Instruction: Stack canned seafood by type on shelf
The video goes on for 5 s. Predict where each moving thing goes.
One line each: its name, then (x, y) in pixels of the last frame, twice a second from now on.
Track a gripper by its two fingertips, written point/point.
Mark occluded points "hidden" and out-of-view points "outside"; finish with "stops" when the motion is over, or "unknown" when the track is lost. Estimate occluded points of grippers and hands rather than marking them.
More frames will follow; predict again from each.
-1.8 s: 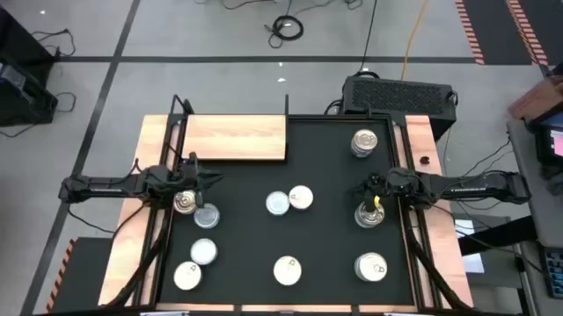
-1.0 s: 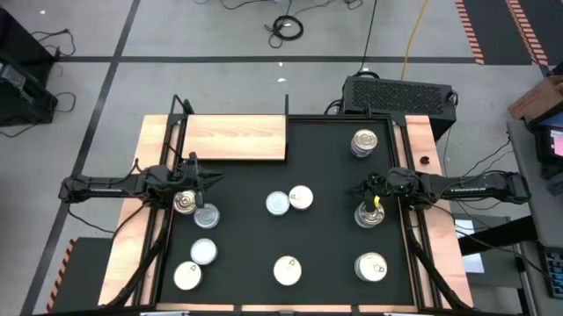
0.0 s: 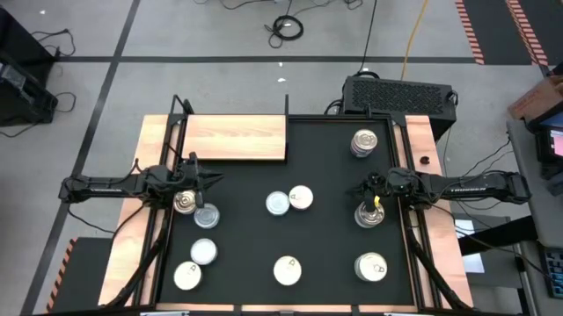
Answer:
left gripper: (223, 175)/(223, 177) (223, 175)/(223, 177) (223, 175)/(223, 177) (223, 175)/(223, 177) (223, 175)/(223, 177) (223, 175)/(223, 177) (223, 179)/(223, 182) (225, 183)/(225, 185) (222, 180)/(222, 183) (225, 176)/(225, 178) (235, 177)/(236, 186)
right gripper: (347, 190)/(347, 192) (347, 190)/(347, 192) (347, 190)/(347, 192) (347, 190)/(347, 192) (347, 190)/(347, 192) (346, 189)/(346, 191) (345, 182)/(345, 185) (338, 179)/(338, 182) (307, 201)/(307, 203) (277, 224)/(279, 228) (270, 223)/(275, 235)

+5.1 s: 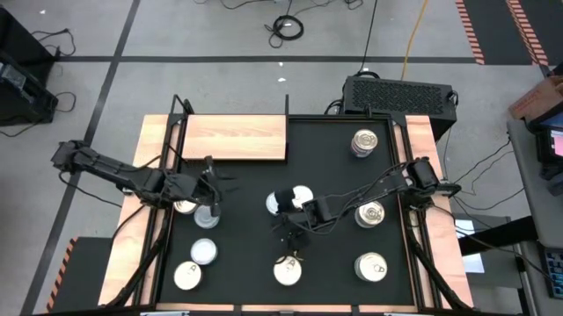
white pull-tab can: (301, 197) (301, 197) (301, 197) (301, 197) (301, 197) (301, 196) (300, 195) (292, 190) (274, 177) (260, 158) (261, 147)
right gripper: (269, 222)/(275, 236) (272, 219)/(280, 237) (276, 215)/(284, 234) (280, 212)/(289, 232) (285, 206)/(294, 226) (292, 196)/(301, 215) (295, 188)/(304, 207) (288, 183)/(295, 203) (272, 169)/(277, 190) (259, 149)/(263, 169) (260, 138)/(263, 158)

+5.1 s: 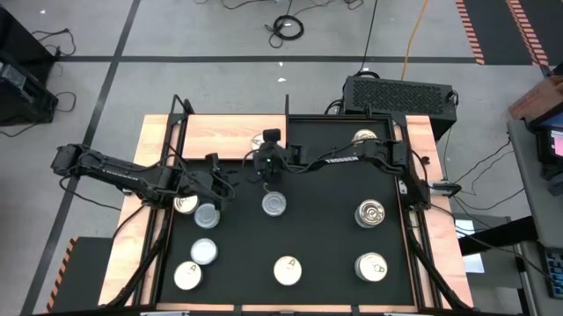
white pull-tab can: (261, 145) (260, 145) (259, 145) (259, 145) (259, 145) (259, 145) (261, 139) (261, 134) (260, 130) (265, 126) (264, 126)
left gripper: (238, 171)/(240, 183) (240, 170)/(242, 182) (241, 169)/(243, 181) (248, 161)/(250, 174) (259, 140)/(258, 159) (256, 137)/(254, 157) (259, 131)/(259, 151) (259, 126)/(259, 146) (258, 122)/(260, 141) (262, 118)/(266, 138) (261, 118)/(265, 139)
right gripper: (260, 136)/(264, 156) (264, 141)/(267, 162) (269, 146)/(269, 168) (300, 157)/(299, 179) (315, 183)/(317, 194) stops

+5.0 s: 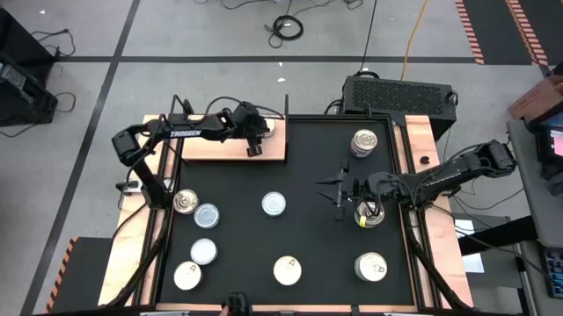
white pull-tab can: (287, 270) (287, 270) (287, 270) (287, 270) (287, 270) (287, 270) (287, 270) (287, 270) (286, 261) (282, 233) (257, 186)
left gripper: (261, 118)/(265, 139) (255, 115)/(260, 137) (241, 160)/(238, 180) (255, 221)/(243, 240) (266, 233)/(253, 253) (277, 245)/(264, 267) (289, 257)/(274, 280) (290, 258)/(277, 280) (289, 248)/(276, 271) (285, 221)/(272, 244) (259, 176)/(250, 197)
right gripper: (314, 182)/(315, 191) (314, 182)/(315, 191) (314, 182)/(315, 191) (314, 182)/(315, 191) (313, 186)/(314, 195) (313, 189)/(314, 198) stops

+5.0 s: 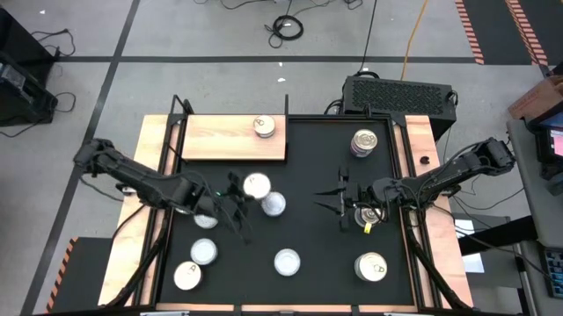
white pull-tab can: (257, 186) (221, 143) (208, 126) stops
left gripper: (259, 176)/(250, 197) (220, 134)/(221, 154) (204, 118)/(213, 136) (200, 117)/(209, 135) (199, 115)/(210, 136) (203, 132)/(210, 153) (209, 160)/(209, 181) (216, 188)/(208, 208) (198, 200)/(178, 213) (198, 197)/(178, 212) (196, 195)/(177, 211)
right gripper: (312, 193)/(313, 202) (312, 193)/(313, 202) (312, 193)/(313, 202) (312, 193)/(313, 202) (312, 193)/(313, 202) (312, 194)/(313, 203) (312, 195)/(313, 204) (312, 197)/(313, 205) (315, 203)/(316, 212) stops

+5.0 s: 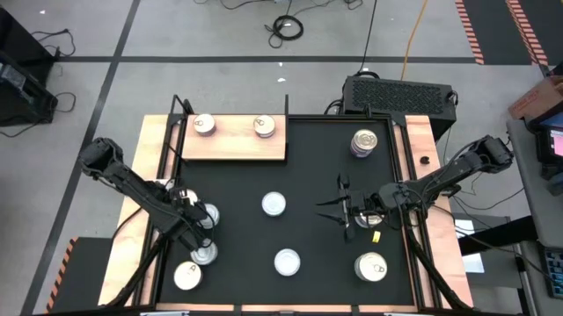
gold pull-tab can: (186, 202) (186, 201) (187, 197) (193, 193) (198, 180) hidden hidden hidden hidden hidden hidden
left gripper: (196, 195)/(177, 211) (194, 194)/(178, 210) (196, 190)/(179, 206) (202, 187)/(185, 203) (206, 173)/(191, 190) (204, 157)/(195, 176) (199, 146)/(196, 166) (195, 136)/(198, 157) (196, 134)/(201, 154) stops
right gripper: (315, 204)/(317, 213) (307, 205)/(309, 213) (289, 209)/(293, 219) (286, 210)/(290, 219) stops

